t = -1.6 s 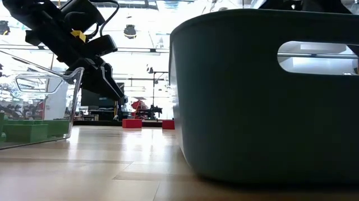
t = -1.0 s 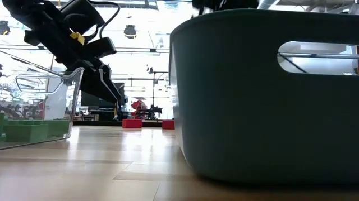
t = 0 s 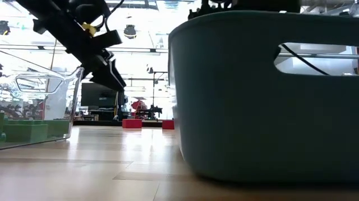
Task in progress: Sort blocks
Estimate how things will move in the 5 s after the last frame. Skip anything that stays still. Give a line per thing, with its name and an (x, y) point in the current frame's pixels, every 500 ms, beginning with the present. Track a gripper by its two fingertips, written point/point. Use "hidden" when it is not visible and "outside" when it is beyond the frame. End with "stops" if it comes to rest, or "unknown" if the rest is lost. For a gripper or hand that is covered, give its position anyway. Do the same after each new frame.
red block: (171, 124) (171, 124) (171, 124) (171, 124) (168, 124) (174, 110) hidden (166, 77) stops
robot's left gripper: (126, 86)/(124, 91) (135, 86)/(135, 89) (154, 97)/(156, 100) (177, 111)/(177, 115) (169, 123)/(170, 127) (173, 120)/(173, 121) (188, 82)/(188, 82) (176, 70)/(176, 70) (170, 78)/(170, 78) (172, 76)/(171, 76) (172, 75)/(172, 75)
robot's right gripper: (237, 117)/(235, 120) (229, 59)/(228, 71) (220, 52)/(222, 53) (239, 77)/(240, 76) (240, 68)/(239, 67) (233, 63)/(235, 65) (223, 57)/(229, 60) (208, 34)/(215, 38) (187, 47)/(196, 50) (197, 40)/(204, 44) (198, 39)/(206, 43)

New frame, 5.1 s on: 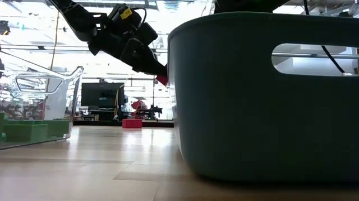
red block: (166, 77) (166, 77) (166, 77) (165, 77) (165, 78) (170, 67) (173, 57) hidden hidden hidden hidden
robot's left gripper: (172, 75)/(172, 75) (172, 76)/(172, 75) (172, 76)/(172, 75) (172, 76)/(172, 75) (171, 77)/(171, 76) (177, 65)/(176, 65) (181, 48)/(180, 48) (184, 39)/(182, 39) (183, 40)/(182, 39) (184, 56)/(182, 55) (175, 62)/(174, 61)
robot's right gripper: (198, 39)/(206, 43) (198, 39)/(206, 43) (199, 42)/(207, 46) (203, 42)/(210, 46) (203, 42)/(210, 46) (192, 40)/(199, 45) (175, 25)/(183, 32) (172, 31)/(180, 37) (175, 36)/(179, 38) (176, 38)/(179, 40) (181, 44)/(185, 46)

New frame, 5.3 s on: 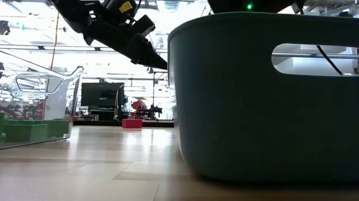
robot's left gripper: (170, 69)/(170, 68) (166, 71)/(167, 70) (153, 73)/(151, 72) (153, 72)/(151, 72) (152, 74)/(150, 74) (153, 69)/(152, 69) (140, 81)/(144, 82) (134, 100)/(139, 101) (134, 115)/(138, 118) (133, 114)/(138, 117) (139, 97)/(142, 101)
robot's right gripper: (190, 49)/(194, 51) (208, 64)/(211, 65) (232, 71)/(236, 71) (266, 91)/(272, 90) (269, 96)/(278, 95) (256, 90)/(266, 89) (232, 72)/(240, 73) (223, 62)/(229, 64) (222, 62)/(228, 63) (221, 61)/(227, 62) (217, 56)/(223, 58)

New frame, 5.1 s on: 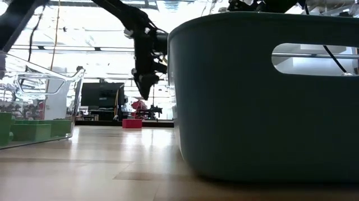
red block: (132, 123) (132, 123) (130, 123) (139, 125) (144, 125) (145, 125) (146, 124) hidden hidden (181, 27) (183, 22)
robot's left gripper: (142, 97)/(145, 101) (133, 118)/(133, 124) (130, 121)/(130, 126) (134, 122)/(133, 126) (151, 104)/(151, 107) (141, 122)/(140, 126) (142, 129)/(142, 131) (168, 88)/(168, 89) (183, 49)/(183, 48) (186, 37)/(185, 34) (188, 29)/(185, 26)
robot's right gripper: (216, 55)/(222, 57) (230, 53)/(236, 54) (230, 42)/(235, 44) (230, 42)/(235, 44) (231, 43)/(236, 45) (238, 44)/(242, 46) (238, 43)/(243, 45) (237, 44)/(242, 46) (214, 3)/(216, 9) (179, 1)/(186, 9) (172, 9)/(179, 17)

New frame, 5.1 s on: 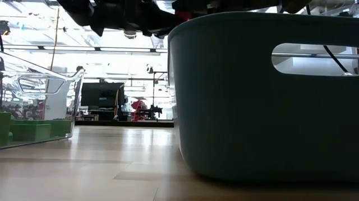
robot's left gripper: (188, 25)/(186, 22) (189, 22)/(186, 19) (188, 30)/(187, 27) (178, 55)/(181, 56) (175, 63)/(177, 64) (175, 63)/(177, 64) (175, 63)/(177, 64) (156, 38)/(155, 35) (120, 38)/(116, 30) (111, 48)/(109, 42) (103, 53)/(102, 51)
robot's right gripper: (172, 10)/(178, 18) (172, 13)/(178, 20) (174, 19)/(177, 21) (191, 43)/(194, 44) (256, 94)/(262, 92) (266, 103)/(273, 101) (266, 104)/(277, 101) (263, 74)/(273, 74) (270, 54)/(274, 58) (272, 46)/(272, 55) (276, 52)/(273, 61)

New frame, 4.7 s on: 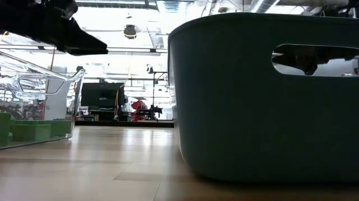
robot's left gripper: (108, 51)/(107, 46) (100, 53)/(100, 51) (89, 48)/(87, 43) (90, 47)/(84, 39) (82, 42)/(65, 34) (82, 44)/(65, 38) stops
robot's right gripper: (273, 52)/(272, 61) (279, 43)/(275, 51) (286, 38)/(283, 43) (292, 26)/(288, 30) (298, 35)/(292, 40) (298, 41)/(292, 46) stops

